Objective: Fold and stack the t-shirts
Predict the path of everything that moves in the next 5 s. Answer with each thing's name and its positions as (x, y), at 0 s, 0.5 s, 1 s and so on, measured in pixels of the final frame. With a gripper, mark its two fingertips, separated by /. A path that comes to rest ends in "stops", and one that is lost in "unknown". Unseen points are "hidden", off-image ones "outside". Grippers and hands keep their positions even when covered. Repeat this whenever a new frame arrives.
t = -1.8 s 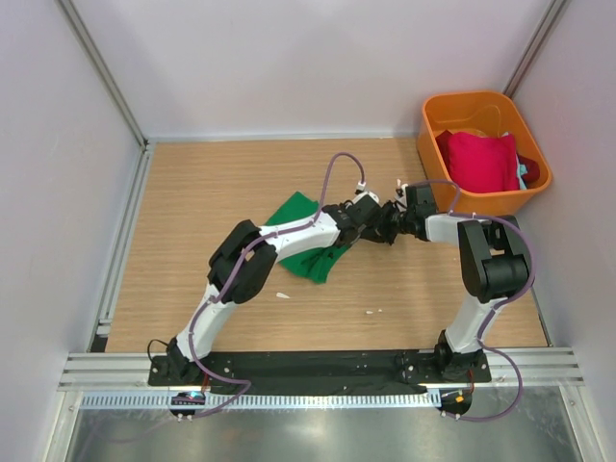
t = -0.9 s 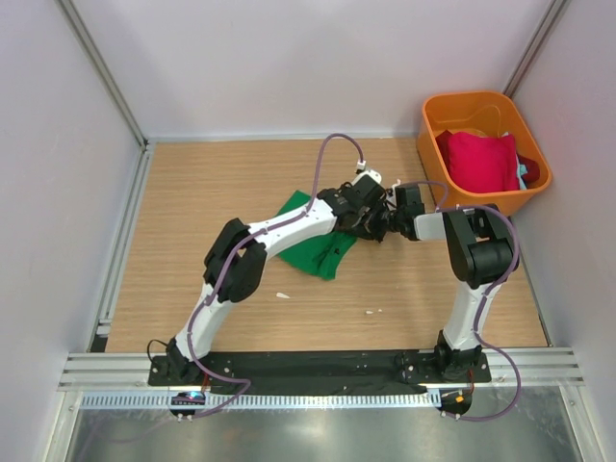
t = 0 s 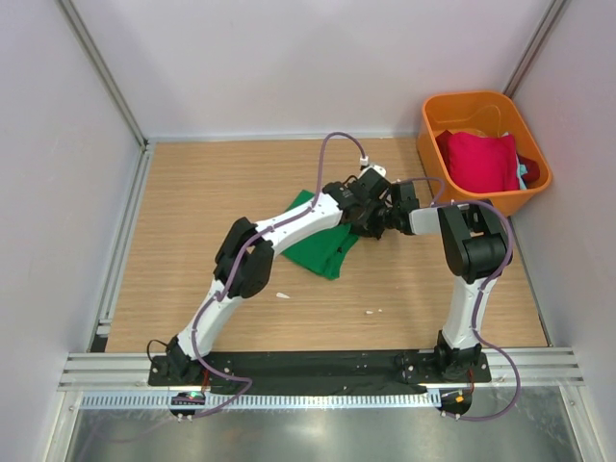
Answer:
robot's left gripper: (355, 217)/(355, 218) (356, 222)/(357, 222) (347, 219)/(358, 222) (336, 224)/(349, 230) (340, 244)/(352, 254) (335, 236)/(347, 246) (338, 239)/(347, 247) (344, 235)/(345, 236) (354, 236)/(354, 236) (345, 229)/(355, 235) (303, 200)/(319, 202)
robot's right gripper: (346, 230)/(346, 230) (346, 231)/(346, 231) (346, 231)/(346, 231) (348, 230)/(348, 230) (349, 230)/(349, 230) (349, 230)/(349, 230) (349, 230)/(349, 230) (349, 230)/(349, 230) (350, 230)/(350, 230) (353, 230)/(353, 230) (373, 214)/(379, 219)

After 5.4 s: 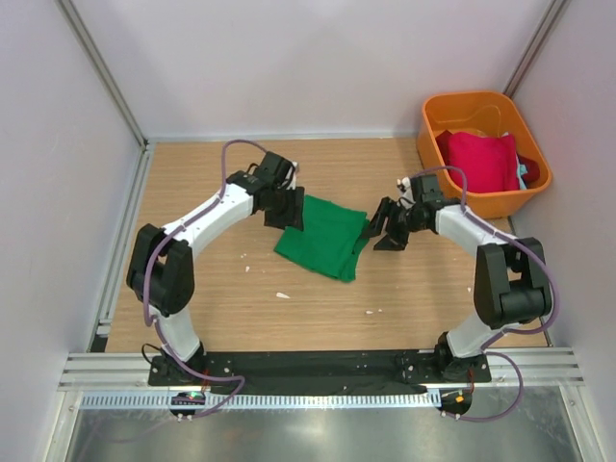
green folded t-shirt: (323, 238) (323, 238) (323, 238) (324, 238) (325, 239) (334, 248) (336, 249) (337, 252) (331, 261) (324, 273) (323, 275)
robot's left gripper: (287, 227)/(303, 228) (272, 229)/(287, 227) (273, 232)/(287, 229) (267, 232)/(281, 228) (263, 236)/(276, 232) (269, 240)/(283, 236) (288, 250)/(304, 246) (298, 267)/(303, 265) (313, 294)/(314, 293) (329, 266)/(345, 265) (327, 231)/(329, 231)
robot's right gripper: (360, 238)/(373, 247) (333, 262)/(342, 268) (332, 266)/(341, 273) (333, 270)/(334, 271) (335, 260)/(335, 260) (354, 285)/(359, 288) (363, 270)/(382, 277) (365, 283)/(373, 287) (369, 258)/(369, 258) (367, 209)/(380, 211) (352, 252)/(352, 252)

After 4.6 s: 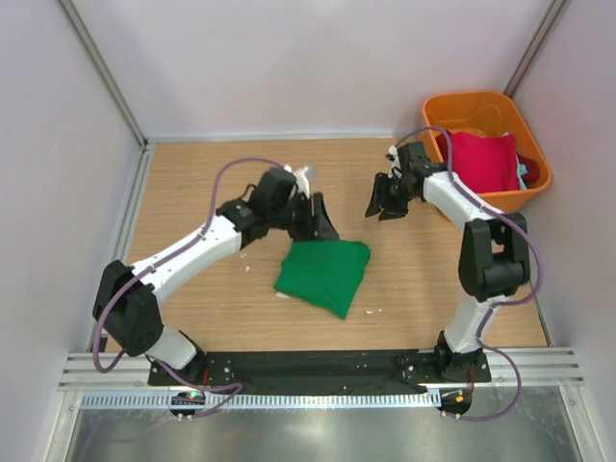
green folded t-shirt: (323, 275) (323, 275) (322, 273) (329, 262) (335, 255) (334, 255) (334, 254) (333, 256) (333, 258) (331, 262) (330, 265)
robot's left gripper: (326, 238)/(338, 236) (328, 236)/(330, 236) (325, 233)/(325, 233) (313, 223)/(314, 222) (297, 201)/(306, 197) (320, 254)/(321, 254) (312, 246)/(317, 244) (316, 286)/(317, 285) (321, 271)/(326, 269) (328, 286)/(332, 284) (311, 286)/(317, 284)
robot's right gripper: (366, 216)/(378, 219) (348, 249)/(348, 249) (342, 248)/(342, 248) (349, 238)/(349, 238) (356, 216)/(361, 220) (340, 268)/(340, 268) (345, 262)/(345, 262) (347, 284)/(347, 284) (355, 278)/(355, 278) (361, 288)/(361, 288) (364, 266)/(364, 266)

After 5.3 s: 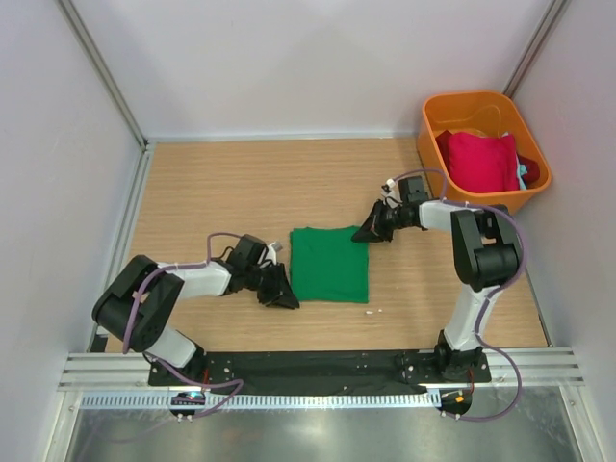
green folded t-shirt: (330, 265) (331, 263) (331, 263) (331, 262) (286, 238) (235, 208) (197, 182) (183, 171) stops
robot's left gripper: (295, 306)/(299, 304) (287, 257)/(308, 251) (286, 247)/(305, 245) (299, 246)/(305, 245) (264, 223)/(265, 223) (195, 186)/(196, 186) (171, 166)/(172, 166) (162, 159)/(163, 159) (150, 155)/(165, 156) (142, 166)/(173, 164) (216, 235)/(245, 223)
robot's right gripper: (354, 239)/(354, 239) (358, 223)/(365, 227) (370, 223)/(379, 227) (370, 246)/(380, 250) (366, 253)/(375, 257) (371, 260)/(381, 263) (370, 251)/(381, 254) (367, 249)/(379, 253) (366, 249)/(377, 253) (369, 252)/(383, 258) (366, 284)/(387, 301)

